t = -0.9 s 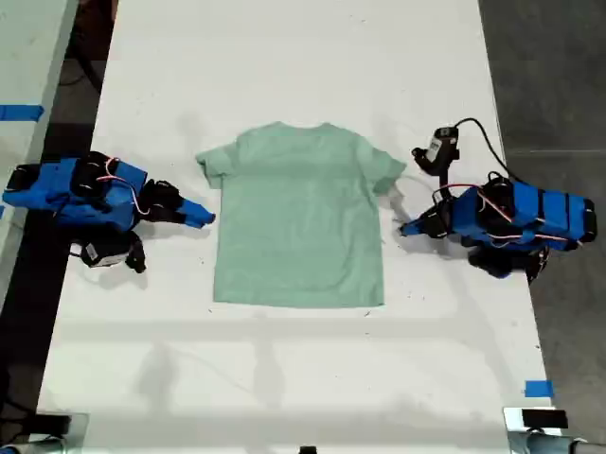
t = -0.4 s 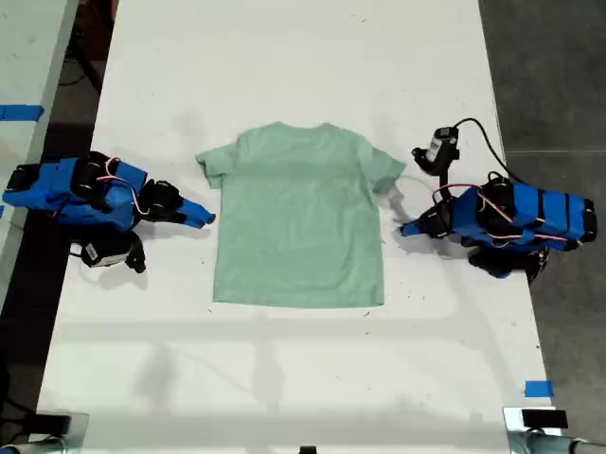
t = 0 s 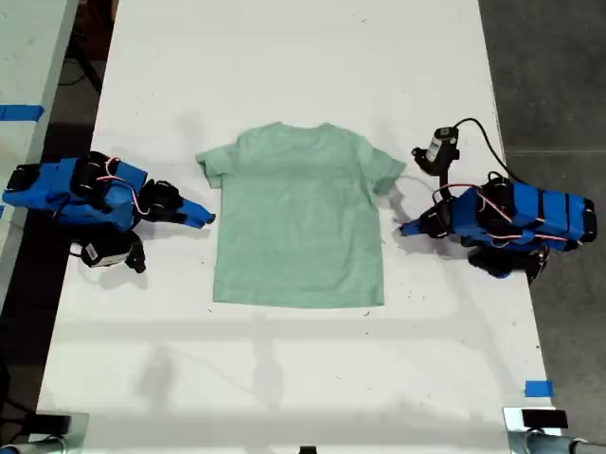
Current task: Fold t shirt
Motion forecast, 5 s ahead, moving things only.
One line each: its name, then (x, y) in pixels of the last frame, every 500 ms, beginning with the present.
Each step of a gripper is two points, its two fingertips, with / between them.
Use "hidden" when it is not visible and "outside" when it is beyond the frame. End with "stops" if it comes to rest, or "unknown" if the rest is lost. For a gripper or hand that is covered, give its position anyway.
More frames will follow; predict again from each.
robot's right gripper: (408, 229)/(406, 230) (408, 230)/(406, 230) (408, 232)/(407, 231) (400, 210)/(390, 207) (408, 172)/(385, 166) (408, 169)/(397, 166) (384, 149)/(382, 149) (327, 183)/(325, 183) (336, 172)/(310, 175) (424, 196)/(405, 192) (411, 227)/(399, 225)

